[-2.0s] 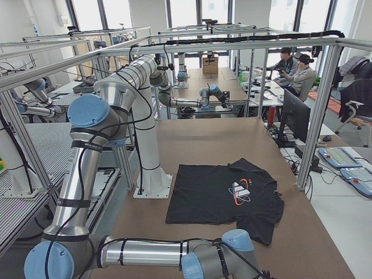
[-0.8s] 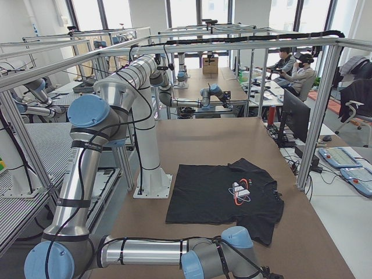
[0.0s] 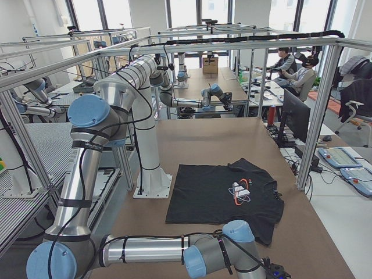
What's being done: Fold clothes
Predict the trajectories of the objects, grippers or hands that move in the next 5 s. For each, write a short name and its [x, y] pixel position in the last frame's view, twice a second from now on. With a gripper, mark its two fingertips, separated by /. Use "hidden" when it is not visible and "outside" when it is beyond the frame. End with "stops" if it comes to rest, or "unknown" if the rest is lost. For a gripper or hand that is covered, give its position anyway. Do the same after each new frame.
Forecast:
left gripper: [227, 110]/[229, 110] [236, 116]/[238, 115] [243, 124]/[245, 123] [247, 131]/[249, 130] [250, 136]/[252, 136] [252, 140]/[254, 139] stops
right gripper: outside outside [292, 277]/[296, 271] [283, 261]/[286, 256] [273, 247]/[277, 244] [270, 250]/[273, 247] [267, 252]/[271, 250] [266, 246]/[268, 245] [264, 237]/[265, 236] [263, 221]/[264, 220] [261, 206]/[262, 205]

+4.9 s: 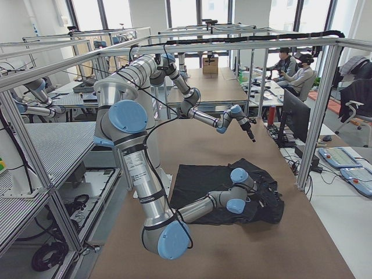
left gripper: [253, 142]/[255, 141] [253, 143]/[255, 142] [253, 143]/[255, 142] [252, 144]/[254, 143] [252, 144]/[254, 144] [252, 145]/[254, 144] [249, 148]/[250, 147] [242, 156]/[243, 154] [239, 158]/[240, 157] [237, 161]/[238, 160] [237, 161]/[238, 160]
right gripper: [262, 207]/[263, 206] [257, 203]/[258, 202] [252, 198]/[254, 198] [250, 196]/[251, 196] [250, 196]/[251, 195] [250, 196]/[252, 194] [250, 195]/[252, 193] [249, 195]/[251, 193] [248, 196]/[251, 194] stops

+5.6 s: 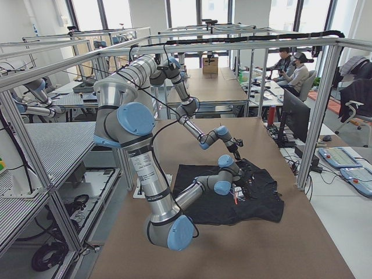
left gripper: [239, 161]/[240, 160] [241, 164]/[242, 163] [243, 167]/[244, 166] [243, 169]/[244, 168] [243, 171]/[244, 170] [243, 172]/[244, 171] [243, 171]/[244, 171] [243, 171]/[244, 170] stops

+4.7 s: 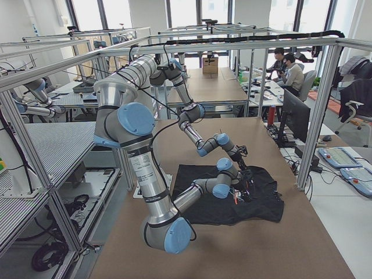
left gripper: [245, 170]/[246, 170] [247, 170]/[247, 170] [248, 170]/[249, 169] [250, 170]/[250, 169] [252, 169]/[253, 169] [254, 169]/[255, 169] [256, 171]/[257, 170] [255, 172]/[257, 171] [247, 171]/[249, 169] [240, 169]/[241, 167] [233, 168]/[235, 167]

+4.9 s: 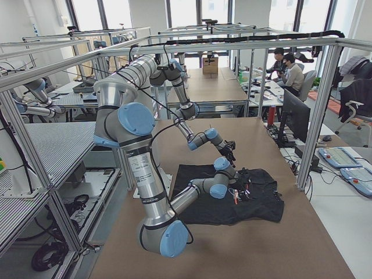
left gripper: [234, 168]/[236, 166] [231, 169]/[233, 167] [229, 169]/[230, 168] [227, 170]/[228, 169] [227, 170]/[228, 169] [230, 169]/[230, 168] [233, 168]/[233, 168] [233, 168]/[234, 168] stops

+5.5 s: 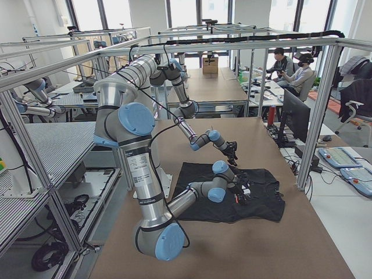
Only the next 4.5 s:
left gripper: [235, 167]/[237, 166] [230, 161]/[231, 159] [222, 157]/[224, 155] [217, 155]/[219, 154] [214, 155]/[216, 154] [211, 155]/[213, 154] stops
right gripper: [242, 205]/[245, 203] [240, 204]/[243, 202] [227, 206]/[230, 205] [210, 210]/[213, 208] [191, 215]/[194, 213] [173, 220]/[175, 217] [170, 221]/[173, 219] stops

